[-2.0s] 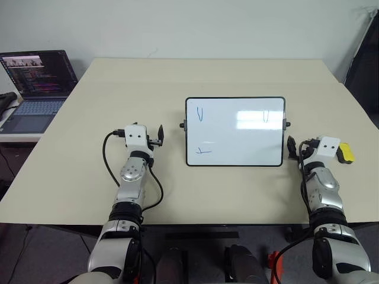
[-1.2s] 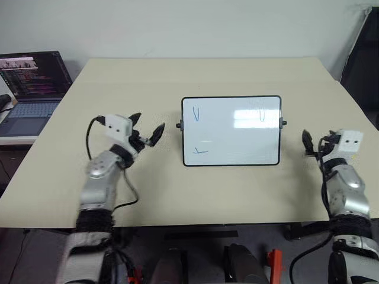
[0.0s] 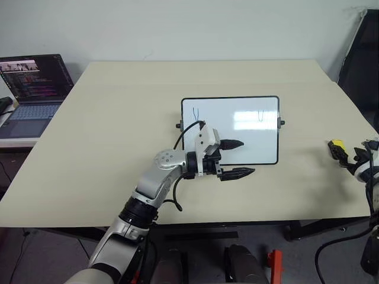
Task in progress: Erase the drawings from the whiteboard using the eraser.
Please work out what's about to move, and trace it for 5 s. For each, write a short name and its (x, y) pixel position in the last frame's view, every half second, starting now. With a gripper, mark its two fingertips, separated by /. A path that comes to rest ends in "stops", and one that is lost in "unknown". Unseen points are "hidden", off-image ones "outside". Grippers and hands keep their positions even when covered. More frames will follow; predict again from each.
yellow and black eraser: (338, 150) (338, 150) (338, 149) (338, 149) (304, 138) (244, 121) (194, 106) (203, 103) (198, 117) (198, 125) (216, 96)
left gripper: (244, 144)/(255, 170) (244, 146)/(256, 172) (242, 146)/(254, 172) (240, 147)/(253, 172) (220, 144)/(233, 167) (188, 140)/(203, 161) (160, 134)/(176, 154) (153, 124)/(172, 147) (153, 124)/(172, 147) (153, 124)/(172, 147) (153, 117)/(171, 140)
right gripper: (329, 144)/(355, 148) (329, 149)/(351, 149) (330, 150)/(348, 150) (332, 152)/(345, 151) (300, 142)/(311, 138) (243, 128)/(251, 119) (195, 114)/(200, 102) (203, 109)/(208, 100) (197, 123)/(203, 114) (197, 131)/(203, 121) (216, 105)/(223, 93)

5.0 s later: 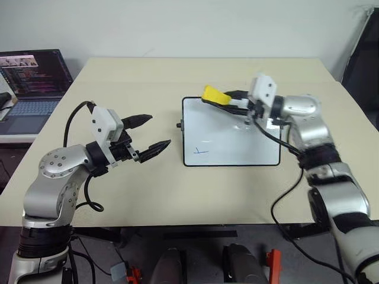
yellow and black eraser: (216, 96) (259, 117) (266, 137) (256, 129) (207, 126) (201, 140) (200, 157) (226, 139) (289, 140) (304, 141) (292, 120)
left gripper: (153, 117)/(171, 140) (156, 117)/(173, 140) (156, 118)/(172, 141) (156, 120)/(172, 143) (155, 131)/(171, 153) (153, 134)/(171, 155) (153, 131)/(171, 152) (158, 133)/(174, 155) (162, 130)/(175, 154) (156, 128)/(169, 152) (157, 126)/(171, 151)
right gripper: (216, 105)/(223, 93) (259, 125)/(266, 112) (265, 144)/(272, 131) (256, 137)/(264, 124) (207, 134)/(214, 124) (201, 146)/(207, 137) (200, 163)/(206, 154) (225, 146)/(232, 137) (289, 147)/(297, 134) (304, 149)/(312, 137) (292, 129)/(300, 117)

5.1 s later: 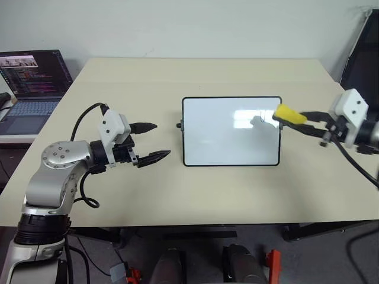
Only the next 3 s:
yellow and black eraser: (290, 115) (275, 107) (265, 119) (248, 135) (306, 130) (340, 136) (333, 153)
left gripper: (158, 126)/(171, 151) (165, 126)/(178, 151) (166, 125)/(179, 151) (168, 124)/(180, 150) (199, 126)/(209, 153) (221, 131)/(231, 159) (227, 136)/(237, 164)
right gripper: (289, 125)/(298, 114) (272, 116)/(283, 108) (263, 126)/(274, 119) (247, 143)/(256, 135) (303, 139)/(315, 134) (336, 144)/(349, 140) (328, 160)/(342, 157)

